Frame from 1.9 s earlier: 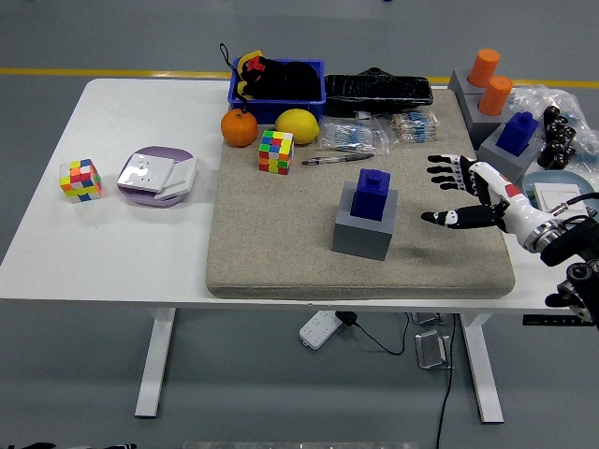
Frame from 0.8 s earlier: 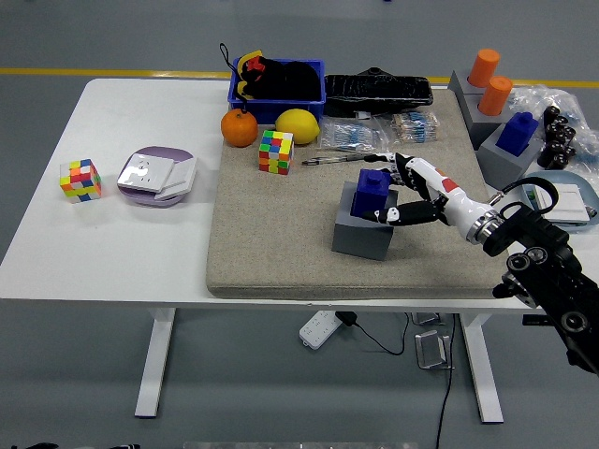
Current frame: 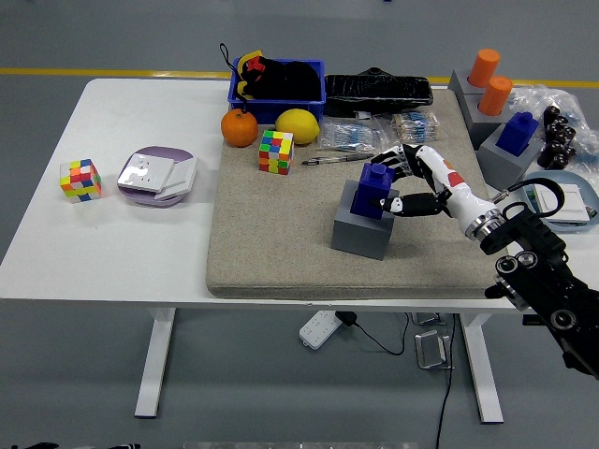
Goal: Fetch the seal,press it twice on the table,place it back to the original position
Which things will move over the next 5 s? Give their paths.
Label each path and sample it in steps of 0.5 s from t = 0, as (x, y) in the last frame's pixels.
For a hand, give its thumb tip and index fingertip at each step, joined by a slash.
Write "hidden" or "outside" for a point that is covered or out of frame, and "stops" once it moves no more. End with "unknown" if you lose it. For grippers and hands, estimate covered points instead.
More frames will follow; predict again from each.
blue square seal: (373, 192) (371, 192) (387, 173) (460, 166) (486, 189) (482, 211) (475, 224) (463, 177) (404, 177) (380, 186) (376, 191)
right robot hand: (372, 201)/(371, 162) (370, 201)/(369, 162) (387, 186)/(387, 143) (460, 178)/(466, 135) (483, 198)/(492, 159) (480, 220)/(487, 184) (473, 231)/(479, 196) (461, 188)/(469, 148) (402, 189)/(406, 147) (379, 195)/(380, 155) (374, 200)/(375, 162)

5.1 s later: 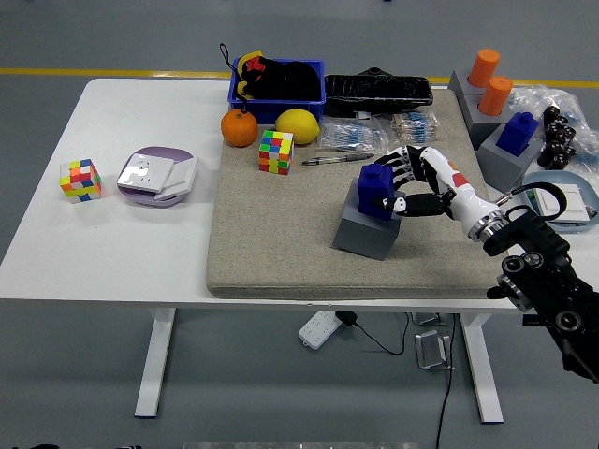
right robot hand: (373, 201)/(374, 164) (367, 198)/(367, 158) (364, 199)/(364, 160) (365, 202)/(366, 163) (366, 204)/(367, 164) (365, 202)/(367, 163) (373, 200)/(377, 162) (374, 202)/(378, 164) (383, 201)/(387, 163) (370, 197)/(373, 159) (364, 198)/(367, 159)

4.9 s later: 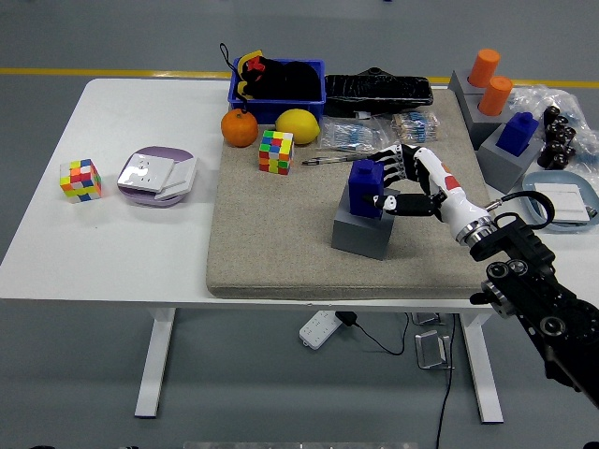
right robot hand: (363, 198)/(366, 159) (368, 198)/(372, 160) (373, 198)/(378, 161) (373, 204)/(377, 165) (372, 207)/(376, 166) (378, 206)/(386, 156) (429, 188)/(443, 142) (519, 166)/(539, 129) (573, 164)/(594, 130) (593, 171)/(597, 137) outside

